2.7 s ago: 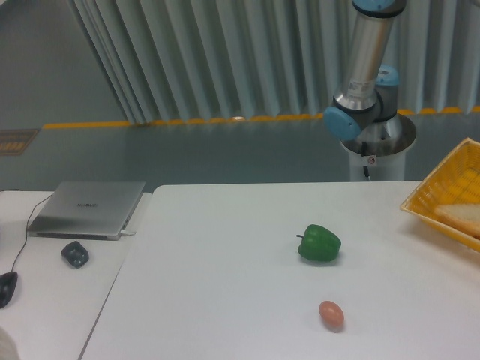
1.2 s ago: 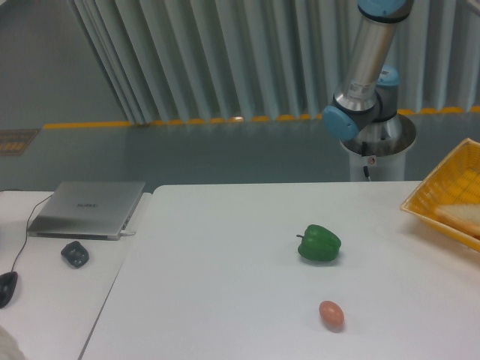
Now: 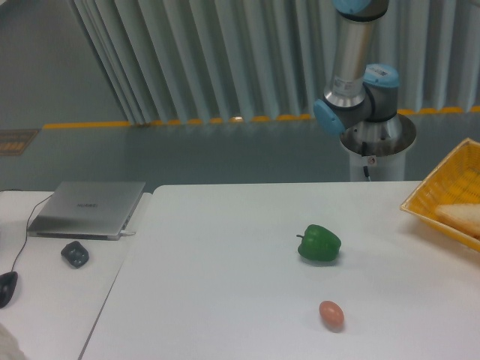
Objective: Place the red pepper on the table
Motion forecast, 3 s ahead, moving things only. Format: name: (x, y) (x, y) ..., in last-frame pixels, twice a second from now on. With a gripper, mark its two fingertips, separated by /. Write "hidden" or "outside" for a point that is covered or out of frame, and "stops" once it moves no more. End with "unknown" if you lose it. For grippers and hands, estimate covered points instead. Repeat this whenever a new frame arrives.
red bell pepper: hidden (478, 250) (428, 271) (416, 278) (413, 282) (418, 284) (421, 283)
gripper: outside outside (435, 278)/(424, 271) (426, 285)/(413, 276) (423, 292)/(409, 282) (433, 293)/(399, 269) (454, 266)/(421, 240)

